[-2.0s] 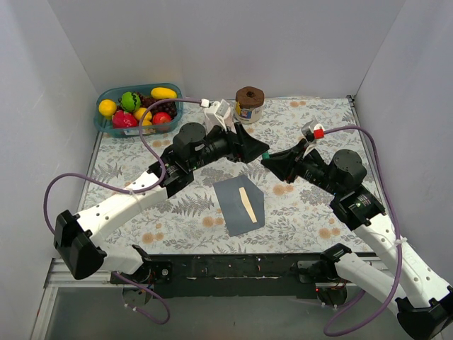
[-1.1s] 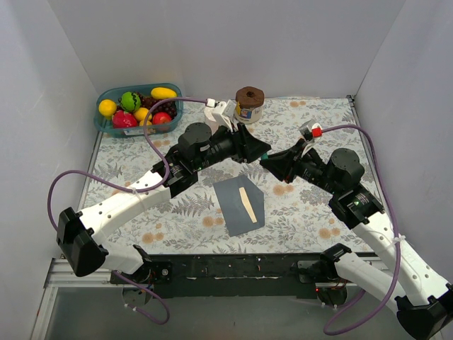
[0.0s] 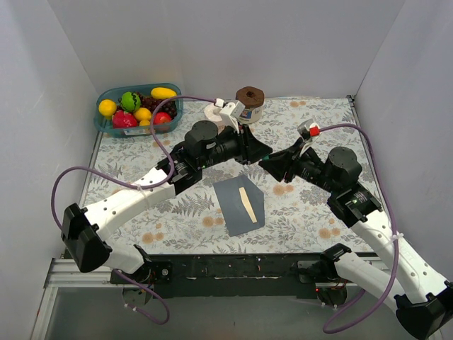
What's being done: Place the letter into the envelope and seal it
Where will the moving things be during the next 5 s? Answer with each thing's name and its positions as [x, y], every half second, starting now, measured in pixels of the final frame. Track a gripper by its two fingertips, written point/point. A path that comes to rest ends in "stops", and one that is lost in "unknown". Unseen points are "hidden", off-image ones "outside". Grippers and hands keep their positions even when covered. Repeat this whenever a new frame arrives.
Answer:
green and white glue stick: [265, 158] [264, 158] [265, 159] [267, 164] [269, 166] [272, 158] [271, 157] [270, 157] [269, 157] stops
robot's left gripper: [269, 148]/[272, 149] [269, 149]/[273, 150] [269, 149]/[272, 150] [274, 153]/[277, 156] [277, 157]/[283, 175] [259, 139]/[278, 144] [259, 141]/[278, 143] [265, 144]/[280, 148] [267, 144]/[278, 148] [268, 145]/[277, 148] [271, 147]/[276, 149]
robot's right gripper: [259, 162]/[264, 157] [257, 164]/[263, 158] [259, 162]/[261, 161] [261, 166]/[263, 163] [261, 174]/[262, 170] [265, 159]/[267, 156] stops

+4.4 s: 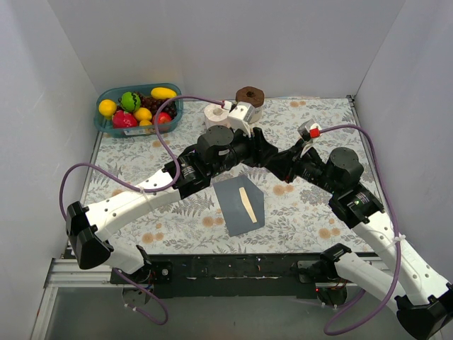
robot's left gripper: [268, 145]/[277, 148] [271, 146]/[276, 148] [277, 150]/[281, 153] [273, 148]/[287, 166] [264, 142]/[283, 151] [269, 143]/[282, 149] [273, 146]/[279, 148] [278, 150]/[282, 154] [283, 154]/[288, 178] [265, 140]/[286, 154] [260, 134]/[282, 143]
robot's right gripper: [262, 160]/[265, 157] [262, 160]/[264, 158] [264, 164]/[266, 160] [261, 174]/[262, 169] [263, 160]/[266, 157] [265, 158]/[267, 156] [264, 159]/[267, 157] [263, 163]/[265, 160] [263, 176]/[265, 171] [267, 156]/[270, 153] [266, 156]/[269, 153]

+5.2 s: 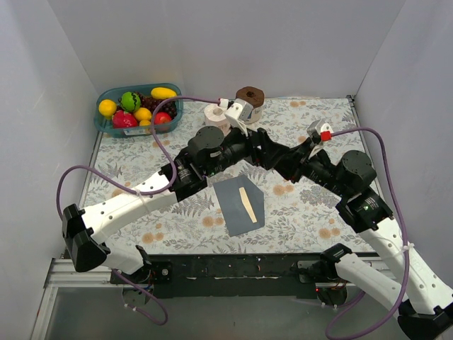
green and white glue stick: [277, 155] [275, 156] [273, 157] [273, 157] [272, 157] [270, 158] [270, 169] [272, 164] [273, 156] stops
robot's left gripper: [269, 138]/[289, 148] [268, 139]/[283, 147] [270, 139]/[281, 146] [270, 140]/[282, 146] [272, 141]/[280, 145] [275, 144]/[280, 147] [279, 157]/[282, 162] [265, 138]/[284, 153] [258, 136]/[280, 146] [262, 138]/[280, 146] [273, 143]/[277, 146]
robot's right gripper: [266, 157]/[269, 154] [265, 157]/[268, 154] [264, 158]/[267, 155] [264, 158]/[267, 155] [263, 159]/[266, 156] [262, 159]/[265, 156] [261, 173]/[262, 168] [266, 160]/[268, 156] [267, 156]/[270, 153] [263, 158]/[266, 155] [263, 159]/[265, 156]

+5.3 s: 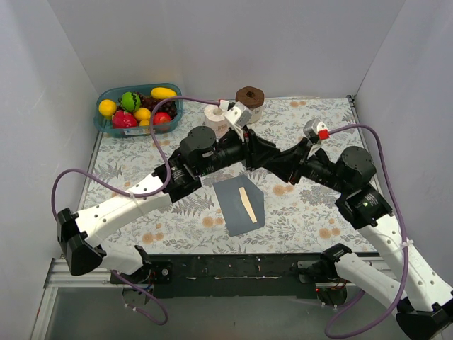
green and white glue stick: [271, 158] [273, 172] [271, 160] [271, 158] [271, 161] [269, 166] [269, 163] [270, 156] stops
robot's left gripper: [277, 147]/[281, 151] [278, 146]/[288, 169] [257, 131]/[280, 143] [264, 135]/[282, 145] [276, 143]/[280, 146] [281, 152]/[288, 174] [255, 126]/[276, 137] [258, 128]/[277, 135] [265, 135]/[279, 141] [274, 139]/[278, 142] [278, 141]/[282, 143]
robot's right gripper: [261, 162]/[264, 159] [261, 175]/[262, 170] [262, 161]/[264, 157] [261, 162]/[263, 158] [259, 163]/[261, 159] [264, 184]/[264, 178] [262, 165]/[264, 161] [264, 159]/[267, 155] stops

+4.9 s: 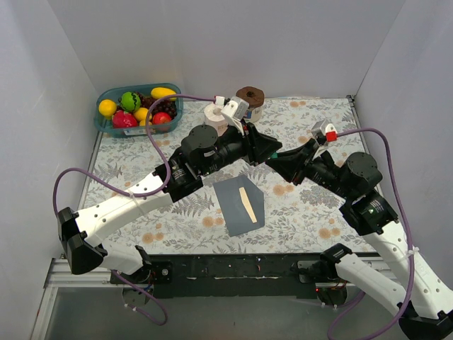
green and white glue stick: [273, 156] [275, 162] [278, 163] [277, 152] [276, 153] [274, 154] [275, 157] [274, 167] [272, 152] stops
robot's left gripper: [277, 140]/[281, 142] [286, 153]/[288, 158] [274, 138]/[288, 150] [267, 136]/[282, 143] [271, 139]/[281, 143] [276, 143]/[280, 145] [280, 147]/[284, 150] [285, 160]/[283, 182] [265, 138]/[275, 152] [268, 140]/[277, 148] [271, 137]/[281, 144]
robot's right gripper: [267, 158]/[270, 155] [264, 169]/[265, 165] [267, 160]/[270, 156] [270, 154]/[274, 151] [269, 155]/[273, 152] [268, 157]/[271, 154] [268, 160]/[271, 156] [267, 178]/[268, 172] [265, 155]/[268, 152] stops

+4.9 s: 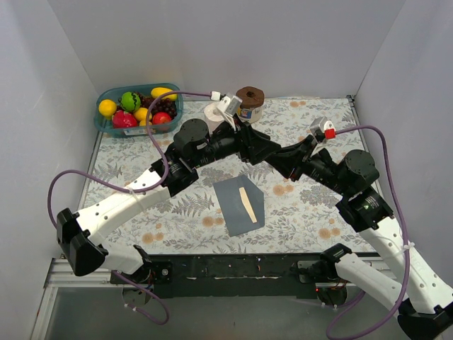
green and white glue stick: [271, 153] [272, 159] [272, 166] [273, 162] [273, 155] [272, 152] [271, 157] [271, 163] [272, 163] stops
robot's left gripper: [270, 138]/[280, 145] [277, 140]/[282, 145] [282, 149]/[285, 153] [279, 145]/[289, 165] [265, 133]/[283, 143] [273, 139]/[280, 143] [278, 146]/[281, 148] [271, 137]/[282, 155] [263, 130]/[277, 138] [274, 139]/[279, 142] [281, 153]/[282, 156]
robot's right gripper: [265, 155]/[267, 151] [265, 154]/[268, 151] [266, 160]/[268, 157] [266, 158]/[268, 154] [266, 155]/[269, 152] [266, 155]/[269, 152] [263, 160]/[266, 156] [263, 167]/[264, 162] [267, 156]/[270, 152] [267, 156]/[270, 152] [265, 167]/[267, 162]

